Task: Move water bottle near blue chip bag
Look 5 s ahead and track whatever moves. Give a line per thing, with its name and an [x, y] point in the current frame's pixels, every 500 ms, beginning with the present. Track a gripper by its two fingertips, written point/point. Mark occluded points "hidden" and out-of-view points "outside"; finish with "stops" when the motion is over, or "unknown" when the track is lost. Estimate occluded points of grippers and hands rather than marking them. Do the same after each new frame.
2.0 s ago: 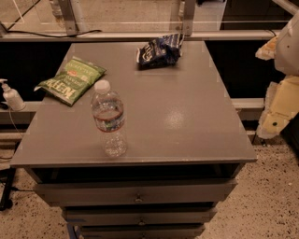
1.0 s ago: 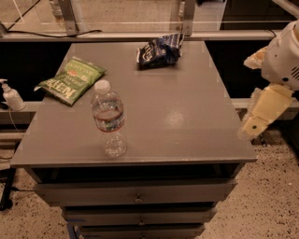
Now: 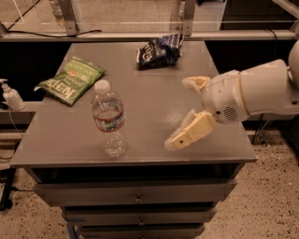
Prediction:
clear plastic water bottle: [110, 119] [110, 119] [110, 119] [110, 119] [110, 119] [108, 116] [106, 114] [122, 101] [149, 83] [173, 69] [198, 60]
robot gripper: [168, 146]/[184, 82] [155, 144]/[171, 76] [152, 144]/[170, 77] [130, 150]/[150, 84] [108, 155]/[130, 91] [100, 144]/[120, 98] [92, 133]/[110, 105] [108, 120]/[128, 93] [134, 103]/[155, 77] [157, 90]/[180, 65] [180, 78]/[204, 56]

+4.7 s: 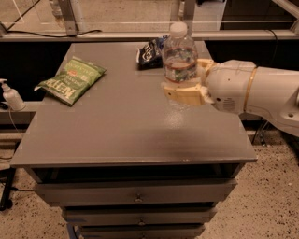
clear plastic water bottle: [180, 67] [207, 56] [217, 52] [216, 51] [210, 51] [210, 50] [206, 46] [205, 47] [206, 49] stops
robot gripper: [163, 87]/[186, 63] [189, 74]/[213, 52] [200, 66]/[223, 49] [201, 62]/[222, 49] [196, 61]/[215, 49] [197, 58]/[216, 49] [192, 53]/[211, 46] [191, 53]/[210, 46] [191, 56]/[210, 49] [191, 56]/[210, 48] [188, 60]/[215, 48]

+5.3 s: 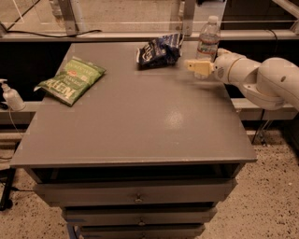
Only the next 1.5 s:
robot gripper: [185, 64]/[219, 49] [184, 67]/[225, 48] [193, 71]/[235, 45] [207, 76]/[247, 41]

